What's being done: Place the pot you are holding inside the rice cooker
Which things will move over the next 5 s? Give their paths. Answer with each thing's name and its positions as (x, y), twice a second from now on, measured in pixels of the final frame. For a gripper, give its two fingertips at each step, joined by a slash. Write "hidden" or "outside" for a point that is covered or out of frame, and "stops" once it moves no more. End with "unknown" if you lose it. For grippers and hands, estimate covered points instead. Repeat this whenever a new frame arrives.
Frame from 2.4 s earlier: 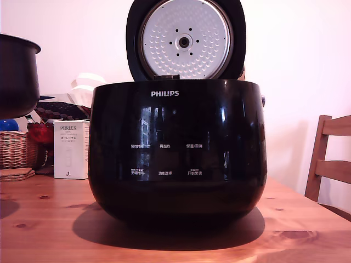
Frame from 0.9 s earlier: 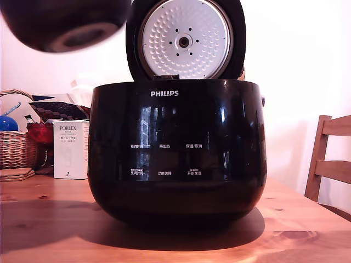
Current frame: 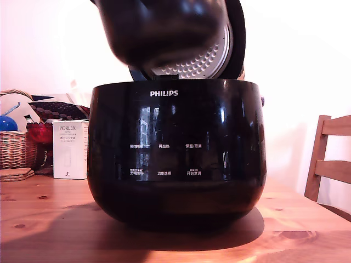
black inner cooking pot: (163, 23) (171, 42) (172, 59) (174, 67) (176, 77) (177, 79) (177, 79) (177, 79) (178, 80) stops
black robot gripper: (146, 9)/(148, 11) (157, 46)/(160, 45) (157, 67)/(160, 65) (157, 77)/(160, 75) (159, 86)/(161, 83) (159, 88)/(162, 85) (159, 88)/(162, 85) (161, 87)/(164, 84) stops

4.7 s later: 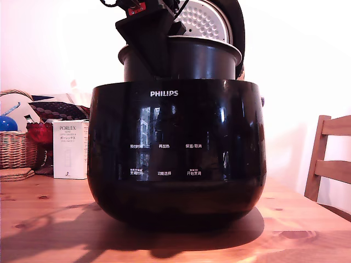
black inner cooking pot: (179, 82) (179, 82) (179, 83) (180, 82) (180, 81) (179, 82) (180, 89) (180, 96) (180, 99) stops

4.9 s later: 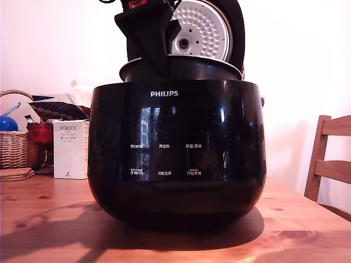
black inner cooking pot: (180, 99) (179, 99) (180, 99) (180, 99) (180, 100) (178, 100) (178, 114) (178, 118) stops
black robot gripper: (163, 81)/(165, 79) (160, 79)/(162, 78) (161, 78)/(163, 77) (162, 76)/(162, 76) (163, 76)/(161, 75) (167, 77)/(163, 75) (167, 70)/(164, 69) (163, 50)/(159, 51) (159, 39)/(154, 40) (155, 31)/(149, 32) (152, 22)/(144, 23)

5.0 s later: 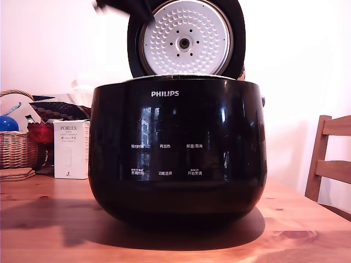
black robot gripper: (152, 22)/(144, 23) (196, 54)/(190, 55) (206, 70)/(200, 70) (206, 71)/(200, 71) (204, 79)/(198, 78) (203, 88)/(197, 85) (199, 98)/(193, 95) (198, 115)/(193, 111) (204, 104)/(198, 101) (168, 75)/(163, 74) (131, 46)/(127, 47)

